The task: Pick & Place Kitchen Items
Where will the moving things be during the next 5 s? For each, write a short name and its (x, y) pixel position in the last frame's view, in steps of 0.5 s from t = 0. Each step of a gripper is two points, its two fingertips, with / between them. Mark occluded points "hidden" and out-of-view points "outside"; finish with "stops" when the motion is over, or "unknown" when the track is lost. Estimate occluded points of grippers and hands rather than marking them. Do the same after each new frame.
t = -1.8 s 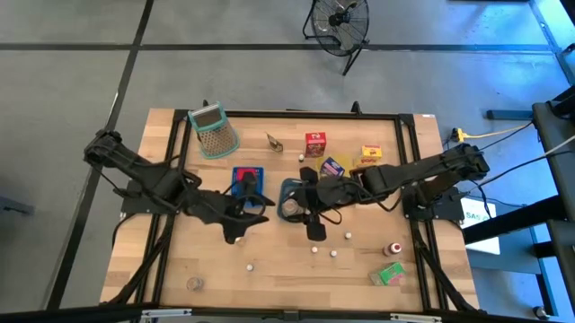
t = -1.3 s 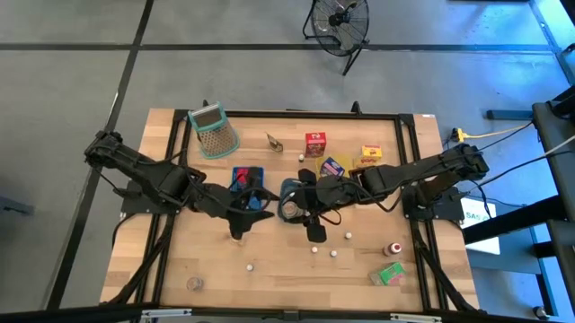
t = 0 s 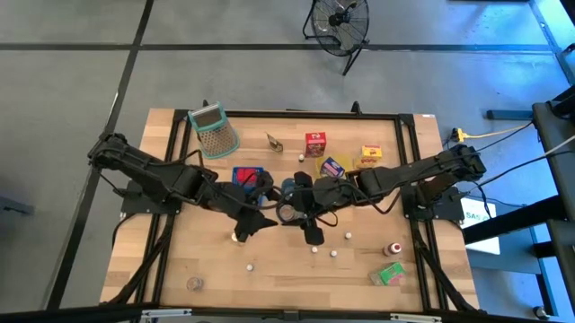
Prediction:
robot's left gripper: (288, 203)/(278, 223) (297, 204)/(285, 223) (294, 207)/(281, 226) (294, 210)/(280, 227) (295, 212)/(281, 228) (298, 215)/(284, 231) (298, 216)/(287, 229) (298, 218)/(287, 230) (296, 219)/(287, 229) (294, 216)/(290, 221) (286, 195)/(284, 201)
robot's right gripper: (282, 224)/(280, 210) (283, 224)/(281, 210) (283, 225)/(281, 211) (283, 226)/(281, 212) (283, 226)/(281, 212) (283, 226)/(281, 212) (284, 226)/(281, 212) (284, 226)/(281, 212) (283, 226)/(281, 210) (283, 220)/(281, 205) (301, 212)/(301, 199)

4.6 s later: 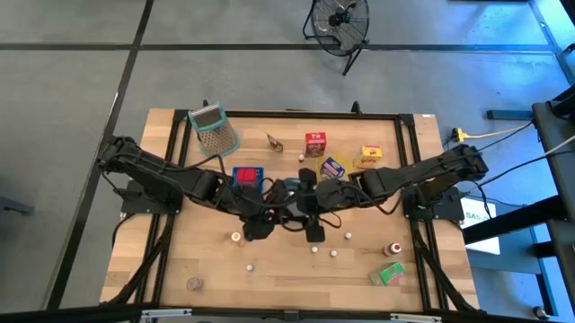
robot's left gripper: (294, 213)/(290, 218) (280, 192)/(278, 198) (250, 188)/(249, 195) (241, 190)/(240, 197) (245, 193)/(244, 201) (248, 193)/(243, 211) stops
robot's right gripper: (284, 218)/(283, 203) (305, 208)/(306, 195) (319, 206)/(319, 188) (321, 209)/(318, 193) (322, 219)/(317, 204) (322, 220)/(315, 206) (318, 224)/(311, 211) (317, 225)/(311, 213) (319, 227)/(313, 216) (320, 226)/(317, 216) (323, 223)/(321, 212)

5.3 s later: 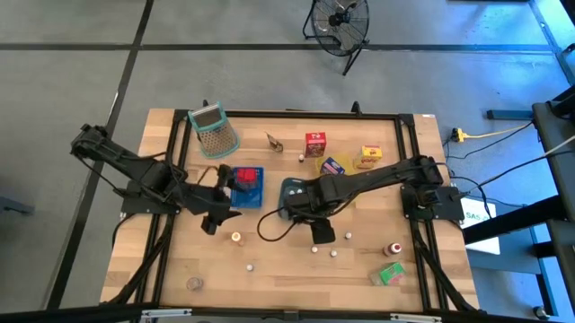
small silver-topped can: hidden hidden (289, 234) (289, 234) (289, 234) (289, 234) (289, 234) (289, 234) (289, 233) (289, 233) (286, 218)
robot's left gripper: (248, 194)/(241, 213) (260, 205)/(254, 215) (270, 225)/(265, 228) (279, 232)/(272, 236) (284, 231)/(277, 233) (289, 234)/(282, 237) (292, 232)/(284, 236) (291, 234)/(285, 237) (290, 234)/(285, 237) (290, 231)/(285, 235) (289, 223)/(285, 229)
robot's right gripper: (316, 224)/(314, 212) (292, 241)/(286, 229) (290, 244)/(283, 232) (288, 244)/(281, 231) (287, 243)/(280, 231) (287, 243)/(280, 231) (287, 243)/(279, 231) (287, 244)/(279, 231) (287, 243)/(279, 230) (286, 240)/(276, 220) (299, 235)/(290, 213)

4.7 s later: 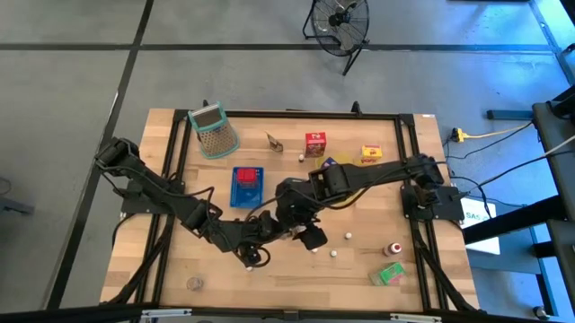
small silver-topped can: (288, 231) (285, 210) (247, 179) (243, 183) (239, 186) stops
robot's left gripper: (290, 231)/(285, 235) (283, 205)/(280, 212) (251, 174)/(251, 186) (234, 172)/(235, 183) (237, 179)/(239, 189) (240, 183)/(241, 193) (241, 181)/(242, 191) (242, 180)/(244, 190) (241, 180)/(242, 190) (240, 183)/(242, 193) (238, 184)/(240, 194)
robot's right gripper: (293, 239)/(283, 217) (306, 240)/(297, 216) (314, 250)/(307, 224) (314, 221)/(321, 196) (312, 216)/(320, 193) stops

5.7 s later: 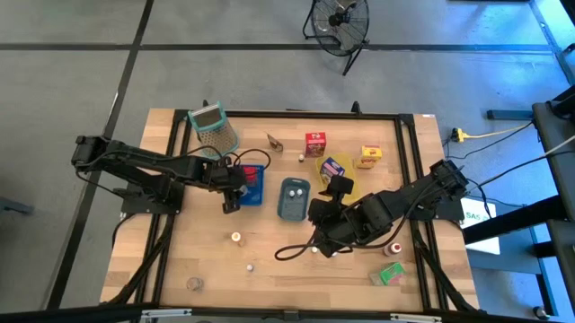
robot's left gripper: (240, 183)/(243, 193) (241, 183)/(243, 193) (239, 182)/(241, 192) (239, 180)/(242, 190) (239, 180)/(242, 189) (238, 181)/(241, 190) (240, 181)/(243, 190) (239, 180)/(244, 192) (242, 180)/(247, 194) (237, 177)/(241, 192) (232, 174)/(235, 191)
robot's right gripper: (313, 217)/(320, 193) (313, 217)/(320, 193) (313, 216)/(320, 193) (313, 217)/(320, 193) (313, 217)/(320, 193) (314, 217)/(320, 194) (312, 218)/(318, 195) (312, 218)/(318, 195) (312, 218)/(318, 195) (309, 220)/(313, 197) (307, 228)/(311, 205)

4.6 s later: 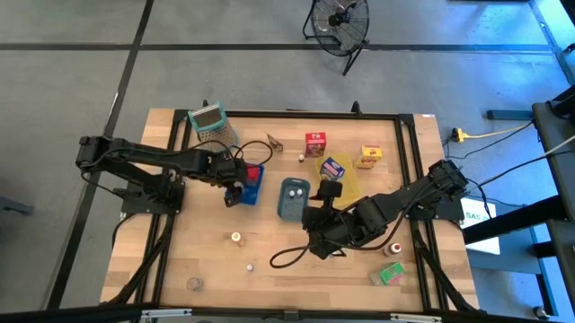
robot's left gripper: (236, 174)/(241, 189) (229, 177)/(232, 194) (224, 185)/(226, 201) (225, 179)/(228, 196) (225, 181)/(227, 198) (227, 179)/(227, 196) (232, 185)/(232, 202) stops
robot's right gripper: (306, 222)/(310, 198) (309, 234)/(312, 210) (320, 235)/(321, 212) (317, 247)/(316, 226) (315, 250)/(316, 229) (319, 255)/(318, 234) (318, 256)/(315, 237) (316, 259)/(314, 240) stops

